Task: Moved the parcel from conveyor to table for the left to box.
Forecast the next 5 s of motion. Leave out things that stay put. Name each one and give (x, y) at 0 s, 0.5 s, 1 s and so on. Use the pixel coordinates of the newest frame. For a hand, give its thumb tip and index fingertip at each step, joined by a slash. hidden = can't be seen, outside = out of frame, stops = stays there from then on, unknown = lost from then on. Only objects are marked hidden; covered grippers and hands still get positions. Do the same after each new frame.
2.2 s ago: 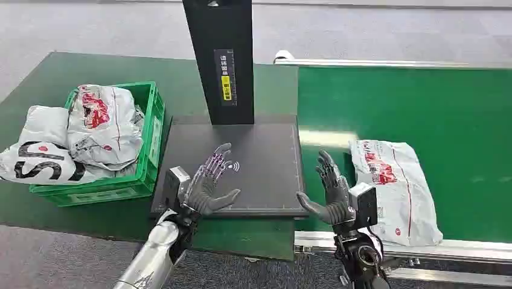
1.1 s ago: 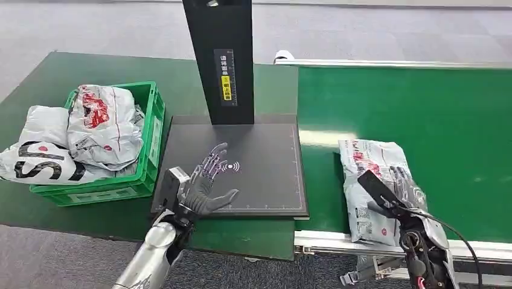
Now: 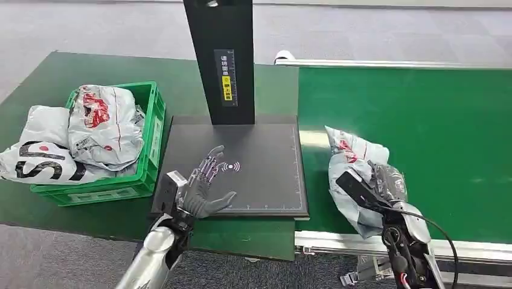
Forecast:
white plastic parcel with red print: (364, 180) (354, 163) (334, 151) (292, 160) (270, 162) (258, 163) stops
left robot hand: (235, 193)/(223, 147) (232, 180)/(214, 136) (229, 169)/(206, 127) (228, 165)/(204, 122) (231, 161)/(208, 119) (236, 159)/(215, 116) (241, 159)/(220, 115) (236, 161)/(214, 118) (227, 167)/(203, 124) (219, 176)/(191, 130) (242, 175)/(218, 120)
right robot hand: (358, 184)/(371, 163) (349, 172)/(362, 151) (329, 161)/(343, 140) (287, 166)/(293, 143) (265, 172)/(266, 148) (254, 175)/(254, 141) (253, 176)/(263, 126) (259, 175)/(279, 124) (279, 175)/(303, 125) (313, 183)/(345, 138) (329, 177)/(367, 143)

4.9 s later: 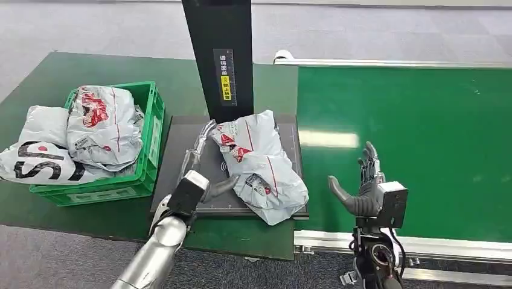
white plastic parcel with red print: (260, 166) (260, 166) (262, 168) (265, 171) (259, 168) (227, 153) (164, 118) (139, 119) (113, 120) (104, 123) (98, 127)
left robot hand: (238, 176)/(214, 121) (255, 171)/(238, 121) (267, 183)/(267, 143) (270, 206)/(282, 170) (266, 194)/(269, 167) (243, 168)/(232, 141) (186, 144)/(171, 111) (169, 135)/(152, 104) (152, 126)/(134, 96) (145, 127)/(124, 94) (140, 132)/(117, 94)
right robot hand: (330, 177)/(368, 142) (325, 178)/(361, 144) (318, 182)/(353, 147) (314, 187)/(348, 150) (319, 192)/(354, 154) (324, 191)/(359, 155) (328, 191)/(364, 155) (327, 190)/(363, 154) (326, 190)/(361, 154) (322, 189)/(356, 153) (318, 187)/(350, 152)

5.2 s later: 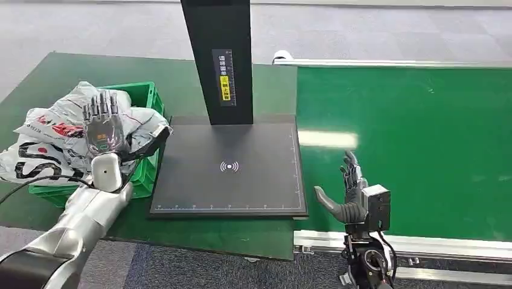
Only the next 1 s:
left robot hand: (138, 133)/(114, 93) (102, 109)/(42, 67) (34, 113)/(2, 140)

